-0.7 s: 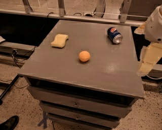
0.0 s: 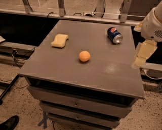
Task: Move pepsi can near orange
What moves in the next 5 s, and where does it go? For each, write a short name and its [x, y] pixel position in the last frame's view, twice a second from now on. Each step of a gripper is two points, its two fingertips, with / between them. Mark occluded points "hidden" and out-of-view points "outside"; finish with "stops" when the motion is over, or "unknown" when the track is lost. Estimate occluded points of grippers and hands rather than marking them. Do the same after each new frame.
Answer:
blue pepsi can: [115, 35] [115, 35] [115, 35] [115, 35] [115, 35] [115, 35] [115, 34] [113, 33] [114, 37] [115, 43] [113, 49]
robot gripper with yellow fingers: [134, 67]/[134, 29] [126, 55]/[132, 27] [119, 48]/[128, 26] [113, 43]/[123, 27] [107, 38]/[118, 27] [107, 39]/[116, 29] [109, 38]/[114, 31] [109, 37]/[115, 30] [111, 42]/[117, 34] [115, 49]/[119, 40] [114, 55]/[117, 45]

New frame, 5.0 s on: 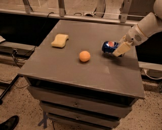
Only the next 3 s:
blue pepsi can: [113, 49] [108, 52] [105, 54] [104, 55] [103, 55] [103, 56] [103, 57]
robot gripper with yellow fingers: [114, 55]/[117, 45] [110, 58]/[112, 47] [107, 60]/[109, 49] [106, 61]/[108, 50] [107, 63]/[108, 49] [108, 65]/[109, 47] [111, 64]/[112, 44]

